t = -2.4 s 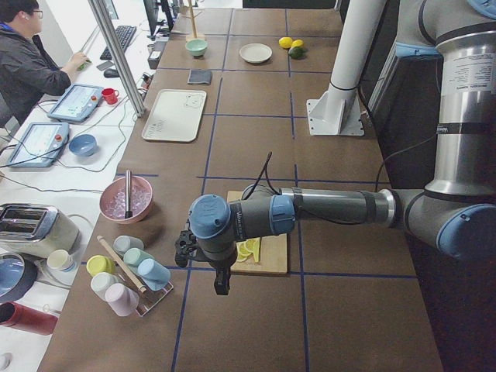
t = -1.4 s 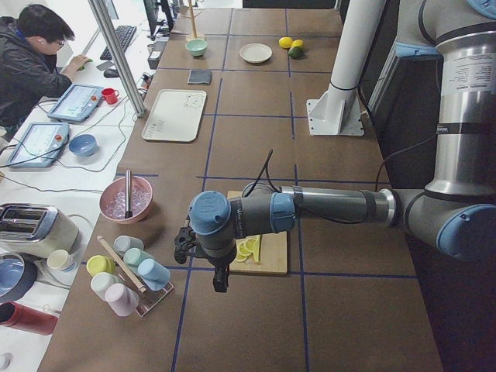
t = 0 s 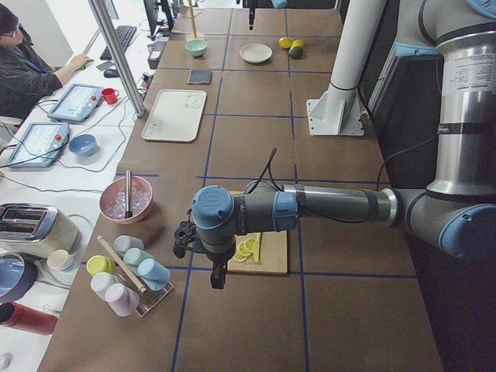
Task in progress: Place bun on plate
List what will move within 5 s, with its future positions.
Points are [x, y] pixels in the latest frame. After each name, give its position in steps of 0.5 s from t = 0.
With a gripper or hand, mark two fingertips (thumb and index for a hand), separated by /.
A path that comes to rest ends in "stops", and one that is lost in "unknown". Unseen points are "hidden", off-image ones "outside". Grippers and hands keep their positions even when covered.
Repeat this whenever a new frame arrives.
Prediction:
round cream plate: [256, 53] [256, 53] [256, 53] [256, 53] [256, 53] [257, 54] [253, 62] [246, 73] [239, 85] [245, 101] [249, 111]
robot's right gripper: [250, 29]/[251, 22] [252, 39]/[253, 32] [255, 44]/[256, 37] [256, 46]/[257, 39] [256, 47]/[257, 42] [257, 47]/[257, 46] [254, 41]/[254, 41] [241, 47]/[241, 47] [241, 73]/[241, 73] [248, 94]/[249, 94] [254, 100]/[254, 100]

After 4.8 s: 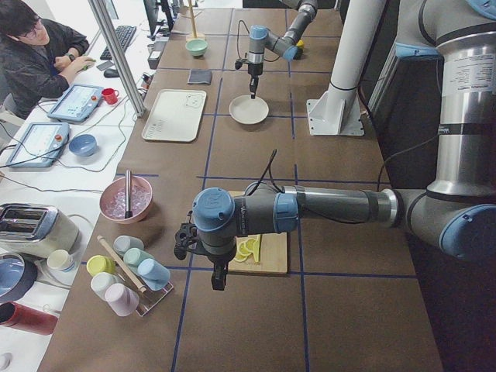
small white bun: hidden hidden hidden hidden hidden [247, 197] [247, 197] [247, 197] [247, 194] [248, 175] [249, 146]
hand on the right: [88, 57]/[96, 60] [88, 57]/[96, 60] [88, 57]/[96, 60] [88, 57]/[96, 60] [88, 57]/[96, 60] [88, 57]/[96, 60] [88, 57]/[96, 60] [88, 57]/[96, 60] [88, 57]/[96, 60] [73, 51]/[79, 53] [50, 43]/[52, 41]
robot's left gripper: [222, 283]/[228, 253] [221, 278]/[226, 248] [218, 240]/[219, 216] [231, 200]/[229, 179] [244, 197]/[242, 179] [250, 208]/[248, 190] [252, 207]/[250, 191] [253, 204]/[252, 195] [253, 200]/[252, 194] [253, 185]/[252, 179] [248, 142]/[248, 137]
robot's right gripper: [252, 98]/[252, 98] [253, 100]/[254, 98] [249, 95]/[251, 90] [242, 82]/[247, 77] [240, 69]/[242, 62] [240, 64]/[241, 56] [241, 59]/[242, 52] [241, 59]/[242, 52] [241, 58]/[242, 51] [239, 49]/[240, 42] [240, 26]/[239, 19]

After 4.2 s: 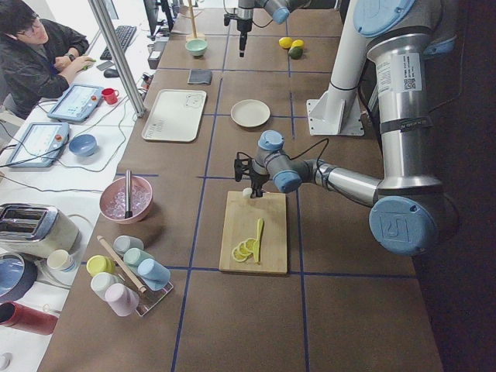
small white bun: [247, 192] [249, 164] [250, 136] [251, 113] [251, 114] [251, 114] [251, 114] [251, 114] hidden hidden hidden
hand on the right: [88, 57]/[96, 60] [64, 48]/[69, 48] [41, 40]/[41, 36] [29, 34]/[27, 28] [60, 40]/[64, 36] [62, 41]/[67, 37] [37, 39]/[40, 32] [13, 37]/[14, 28] [15, 39]/[16, 30] [16, 40]/[19, 33] [17, 41]/[21, 33]
robot's left gripper: [253, 197]/[253, 192] [249, 170]/[249, 165] [253, 129]/[252, 125] [256, 113]/[255, 109] [254, 114]/[254, 110] [254, 117]/[253, 110] [254, 115]/[253, 104] [248, 113]/[248, 102] [235, 131]/[239, 117] [219, 161]/[226, 145] [199, 218]/[210, 194]
robot's right gripper: [240, 56]/[242, 49] [239, 42]/[239, 35] [241, 18]/[240, 11] [247, 7]/[245, 1] stops

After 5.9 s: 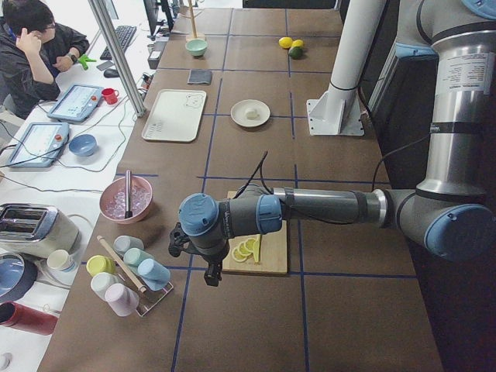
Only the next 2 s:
robot's left gripper: [219, 279]/[225, 249] [217, 281]/[222, 251] [219, 285]/[225, 256] [216, 289]/[222, 259] [216, 289]/[222, 260]

